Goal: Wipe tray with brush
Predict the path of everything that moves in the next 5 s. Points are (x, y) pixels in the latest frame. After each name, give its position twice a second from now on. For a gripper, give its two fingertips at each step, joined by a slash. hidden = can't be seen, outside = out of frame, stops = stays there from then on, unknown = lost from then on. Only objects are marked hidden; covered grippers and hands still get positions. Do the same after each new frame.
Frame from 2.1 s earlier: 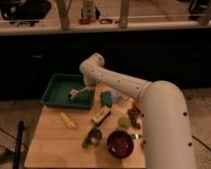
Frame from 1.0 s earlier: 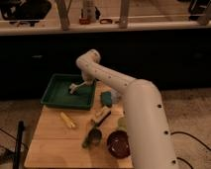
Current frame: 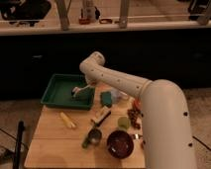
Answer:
white dish brush: (82, 89) (78, 86) (69, 92) (76, 92) (84, 85) (74, 88) (72, 92) (74, 90) (76, 89) (81, 89) (83, 88)
robot's right gripper: (92, 89)/(91, 88) (87, 85)/(87, 84) (78, 90)/(78, 89) (86, 91)/(85, 90) (93, 85)/(93, 84) (83, 87)/(82, 86) (83, 91)/(82, 90) (92, 87)/(92, 86) (86, 88)/(85, 87) (83, 93)/(83, 92) (94, 85)/(94, 84)

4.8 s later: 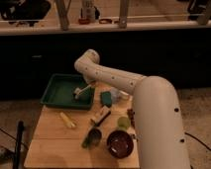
white dish brush: (83, 89) (83, 86) (76, 91) (79, 93) (77, 90) (75, 88) (76, 89) (76, 91) stops
robot's right gripper: (91, 90)/(90, 89) (92, 84)/(92, 83) (86, 88)/(85, 87) (90, 90)/(89, 89) (90, 84)/(89, 83) (84, 85)/(83, 84) (84, 88)/(83, 87) (86, 89)/(85, 88) stops

